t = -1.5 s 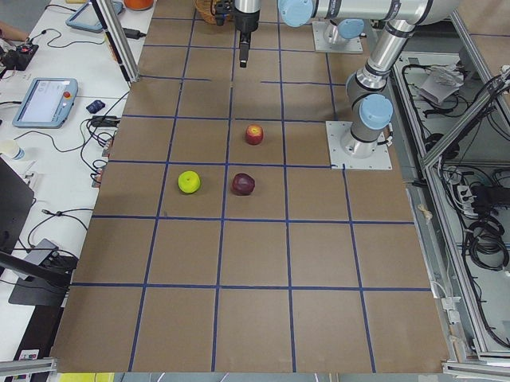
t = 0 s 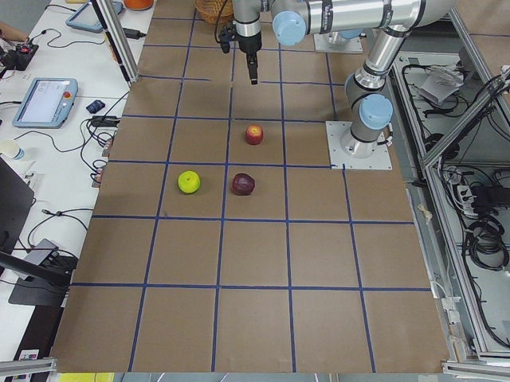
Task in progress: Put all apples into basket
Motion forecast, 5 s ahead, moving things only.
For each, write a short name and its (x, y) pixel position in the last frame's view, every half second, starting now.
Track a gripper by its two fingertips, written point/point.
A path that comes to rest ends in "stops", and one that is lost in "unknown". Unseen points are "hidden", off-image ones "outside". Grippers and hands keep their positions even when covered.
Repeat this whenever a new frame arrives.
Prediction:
red-yellow apple: (254, 135) (254, 135) (254, 135) (254, 135) (254, 135) (254, 135) (254, 134) (246, 121) (231, 95) (222, 77) (224, 80)
robot's left gripper: (255, 84)/(253, 68) (254, 120)/(251, 103) (256, 140)/(251, 123) (255, 140)/(250, 122) (261, 141)/(257, 125) (260, 140)/(255, 123) (256, 140)/(253, 123) (254, 139)/(252, 125) (234, 112)/(230, 97) (224, 82)/(220, 69) (229, 83)/(225, 70)

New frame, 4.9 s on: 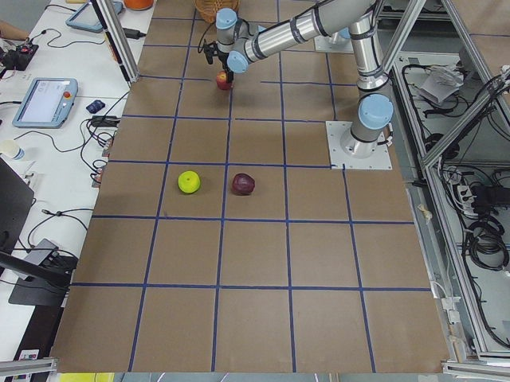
red-yellow apple: (224, 80) (224, 80) (223, 80) (223, 80) (223, 80) (223, 80) (223, 80) (222, 68) (220, 42) (217, 17) (216, 4)
dark red apple: (243, 184) (243, 184) (243, 184) (243, 184) (243, 184) (243, 184) (244, 183) (239, 168) (230, 136) (220, 104) (217, 86)
robot's left gripper: (229, 82)/(225, 70) (222, 82)/(218, 67) (204, 104)/(201, 87) (212, 156)/(212, 136) (235, 185)/(236, 164) (243, 192)/(243, 171) (242, 194)/(242, 174) (238, 180)/(237, 162) (224, 141)/(222, 124) (218, 114)/(214, 100) (221, 89)/(217, 76)
robot's right gripper: outside outside (246, 4)/outside (232, 34)/(236, 23) (225, 62)/(230, 50) (223, 76)/(229, 65) (223, 82)/(228, 70) (222, 88)/(227, 77) (219, 79)/(223, 70) (215, 32)/(219, 24) outside

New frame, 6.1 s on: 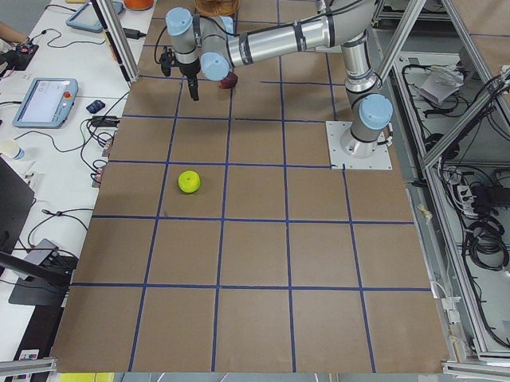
dark red apple: (228, 80) (228, 80) (228, 80) (228, 80) (228, 80) (228, 80) (228, 80) (225, 69) (218, 47) (211, 25) hidden
green apple: (189, 181) (189, 183) (190, 184) (190, 185) (190, 185) (190, 185) (191, 183) (194, 165) (199, 134) (204, 102) (218, 78)
robot's left gripper: (197, 99)/(196, 82) (178, 161)/(182, 142) (178, 187)/(181, 167) (185, 197)/(186, 177) (184, 195)/(184, 175) (188, 195)/(188, 175) (193, 192)/(193, 174) (182, 156)/(184, 138) (190, 131)/(190, 114) (207, 105)/(204, 90) (222, 81)/(219, 69)
robot's right gripper: outside outside outside (218, 9)/outside (224, 49)/(222, 38) (228, 71)/(225, 60) (230, 80)/(227, 70) (228, 87)/(225, 77) (224, 82)/(223, 73) (207, 32)/(209, 24) outside

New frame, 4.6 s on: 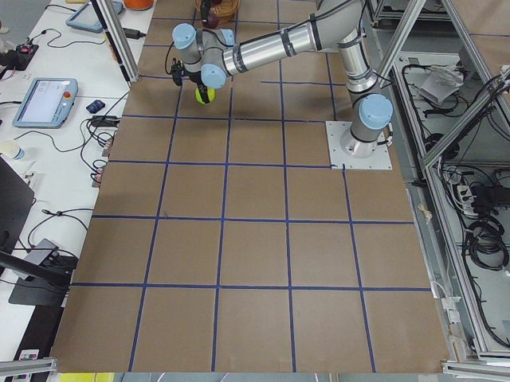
green apple: (205, 94) (222, 73) (224, 75) stops
robot's left gripper: (209, 98)/(206, 84) (225, 79)/(221, 67) (229, 79)/(225, 66) (208, 66)/(204, 51) (212, 61)/(211, 45) (237, 52)/(236, 37) (253, 54)/(251, 39) (248, 55)/(246, 39) (247, 57)/(244, 41) (247, 59)/(244, 43) (241, 58)/(237, 42)
robot's right gripper: (206, 20)/(208, 12) outside outside (219, 1)/outside outside outside (217, 22)/(218, 11) (219, 46)/(222, 35) (221, 67)/(225, 56) (222, 77)/(226, 66) (224, 82)/(227, 70)

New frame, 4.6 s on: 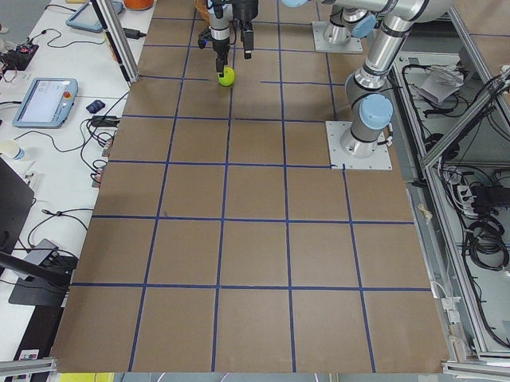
robot's right gripper: (223, 79)/(226, 67) (224, 83)/(228, 71) (223, 82)/(227, 70) (224, 82)/(227, 70) (225, 84)/(228, 72) (222, 82)/(226, 71) (212, 55)/(216, 45) (208, 17)/(210, 7) (214, 1)/outside (216, 8)/outside (220, 2)/outside

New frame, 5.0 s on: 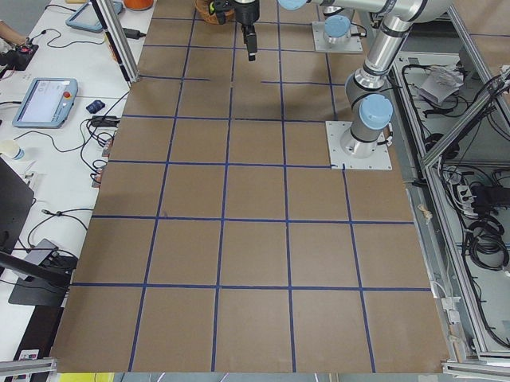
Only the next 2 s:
robot's left gripper: (251, 61)/(247, 45) (244, 59)/(242, 43) stops
robot's right gripper: (220, 1)/outside outside outside outside outside

